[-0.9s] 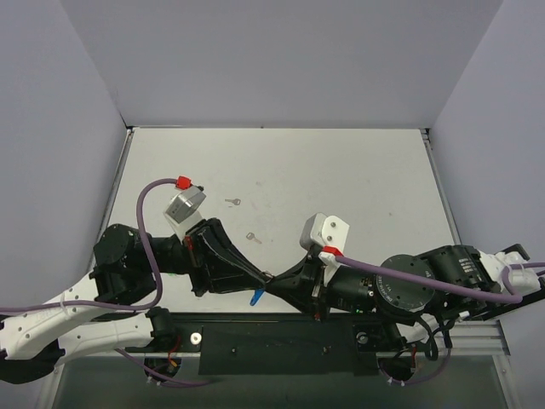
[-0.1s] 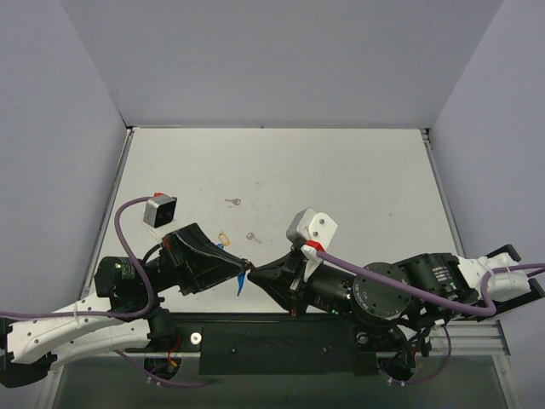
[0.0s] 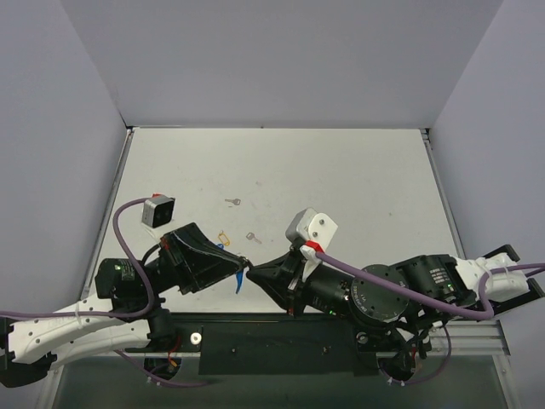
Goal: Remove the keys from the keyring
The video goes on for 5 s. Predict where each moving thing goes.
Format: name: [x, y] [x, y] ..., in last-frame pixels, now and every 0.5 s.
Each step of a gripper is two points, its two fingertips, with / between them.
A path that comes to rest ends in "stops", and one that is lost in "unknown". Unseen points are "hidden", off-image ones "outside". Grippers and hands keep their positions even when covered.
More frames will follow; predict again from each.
keyring with blue tag and silver key: [241, 274] [236, 263] [222, 239] [239, 252] [248, 292] [249, 310] [256, 305] [257, 293] [259, 289] [258, 293] [251, 301]
robot's left gripper: [241, 259]/[241, 259] [232, 248]/[232, 248] [217, 216]/[217, 216] [252, 238]/[252, 238] [257, 279]/[257, 279] [254, 305]/[254, 305] [268, 295]/[268, 295] [267, 282]/[267, 282] [271, 276]/[271, 276] [269, 281]/[269, 281] [261, 293]/[261, 293]
robot's right gripper: [249, 274]/[249, 274] [241, 273]/[241, 273] [226, 332]/[240, 301] [277, 306]/[284, 266] [283, 287]/[298, 252] [278, 305]/[286, 272] [264, 318]/[271, 281] [258, 293]/[269, 268] [262, 280]/[263, 277] [263, 280]/[263, 280] [257, 295]/[257, 295]

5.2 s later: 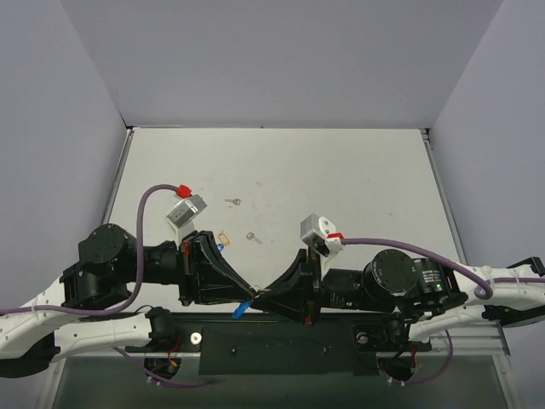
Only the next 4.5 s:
keyring with blue tag and silver key: [246, 304] [230, 301] [210, 301] [196, 287] [198, 245] [212, 210] [235, 191] [236, 223] [237, 252] [239, 264]
robot's left gripper: [256, 294]/[256, 294] [238, 289]/[238, 289] [210, 302]/[210, 302] [197, 284]/[197, 284] [190, 241]/[190, 241] [206, 193]/[206, 193] [234, 177]/[234, 177] [240, 215]/[240, 215] [225, 243]/[246, 241] [222, 245]/[246, 243]
robot's right gripper: [250, 299]/[250, 299] [234, 299]/[234, 299] [210, 310]/[210, 310] [199, 299]/[199, 299] [191, 261]/[191, 261] [177, 250]/[177, 250] [156, 296]/[156, 296] [235, 276]/[253, 264] [284, 257]/[310, 250] [289, 252]/[322, 246]

